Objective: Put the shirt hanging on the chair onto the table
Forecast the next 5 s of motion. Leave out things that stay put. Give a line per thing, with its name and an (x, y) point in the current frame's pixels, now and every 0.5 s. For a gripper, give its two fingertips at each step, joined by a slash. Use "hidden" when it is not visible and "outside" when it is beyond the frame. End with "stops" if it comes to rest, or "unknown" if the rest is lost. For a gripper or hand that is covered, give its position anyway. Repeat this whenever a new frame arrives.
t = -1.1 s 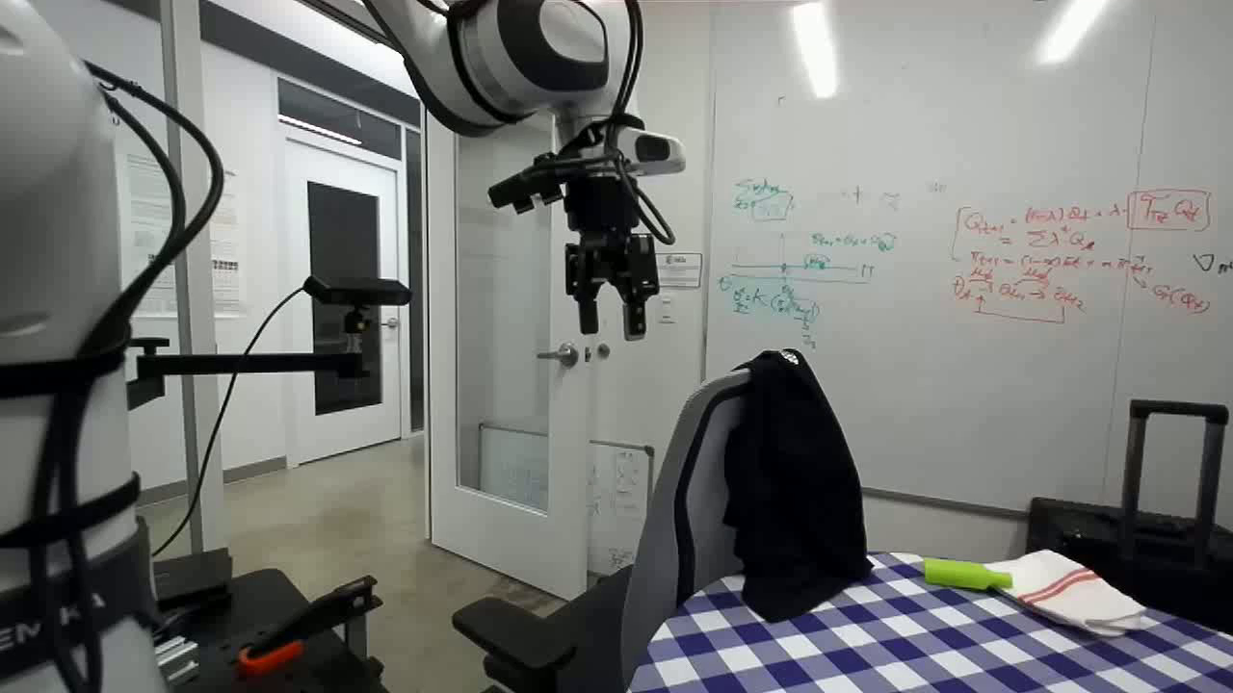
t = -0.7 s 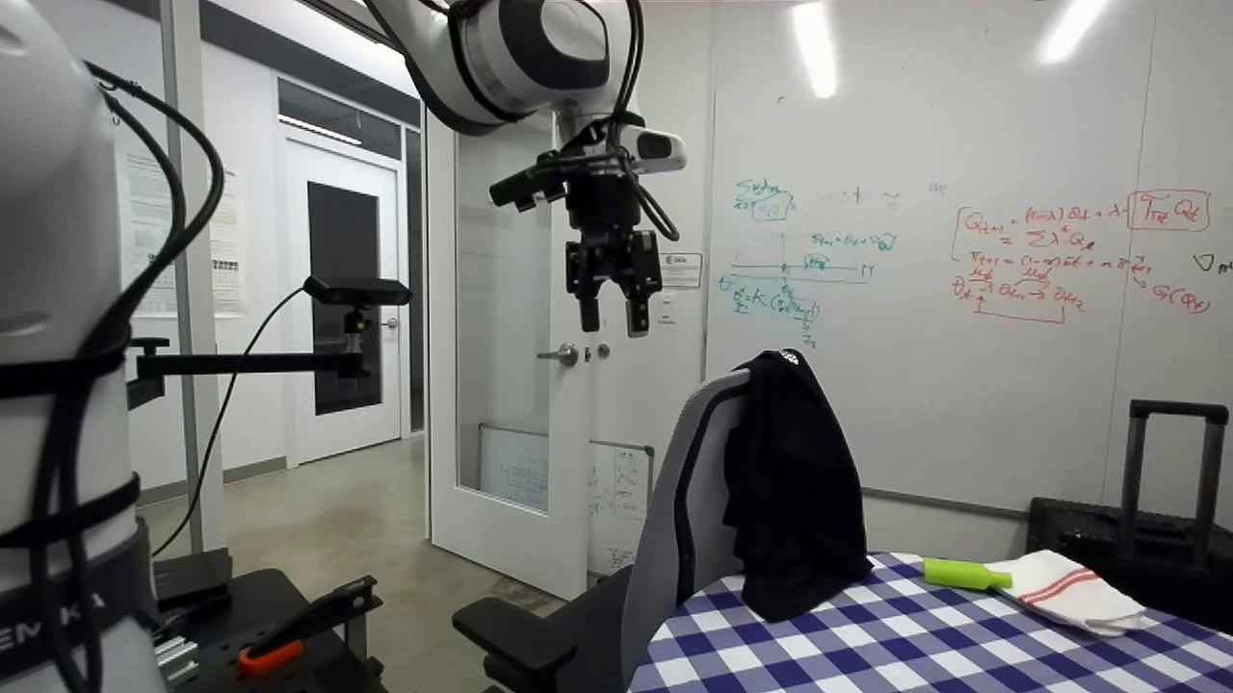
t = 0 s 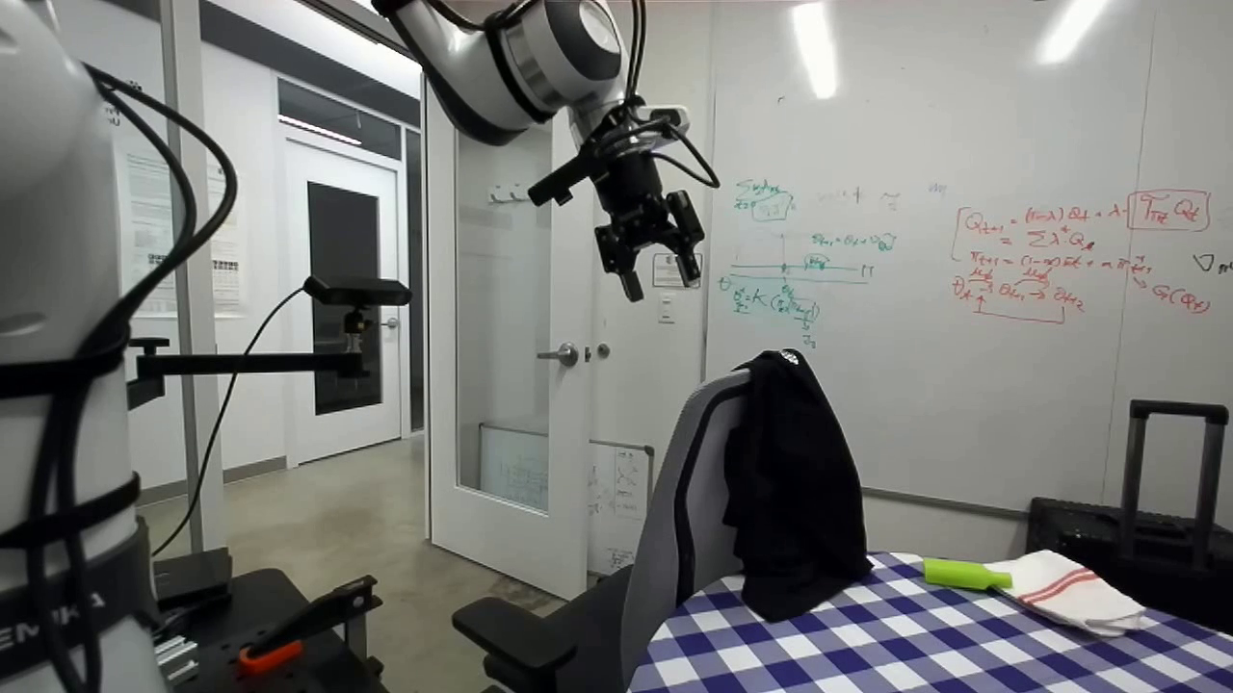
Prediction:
black shirt: (794, 485) (794, 485) (794, 485) (794, 485) (794, 485) (794, 485) (794, 484) (789, 477) (785, 439) (847, 464) (933, 514)
gripper: (692, 286)/(642, 301) (713, 268)/(669, 282) (719, 291)/(679, 309) (724, 317)/(686, 337) (746, 346)/(711, 367) (762, 363)/(735, 379) (759, 376)/(753, 380) (733, 354)/(732, 354) (774, 241)/(772, 242) (898, 213)/(896, 214) (1023, 226)/(1020, 229)

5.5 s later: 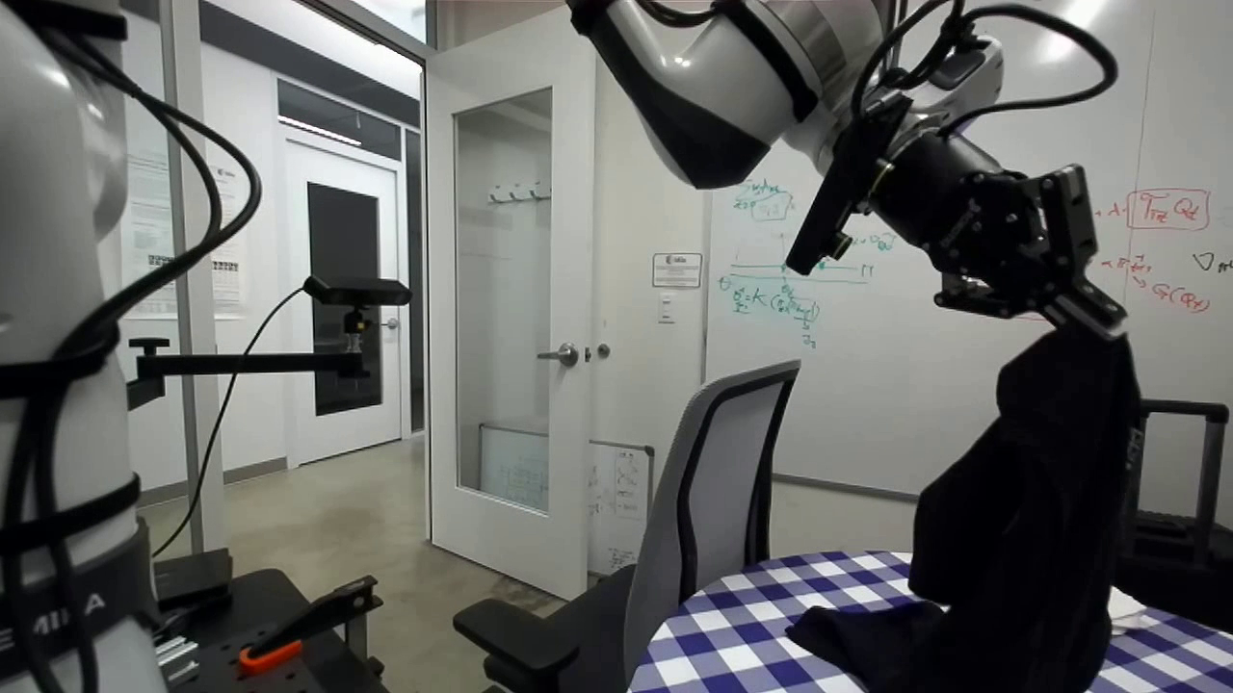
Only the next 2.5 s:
black shirt: (1013, 560) (972, 614) (930, 668) stops
gripper: (1117, 333)/(1113, 336) outside outside (1100, 488)/(963, 466) (773, 392)/(722, 375) (694, 381)/(637, 365)

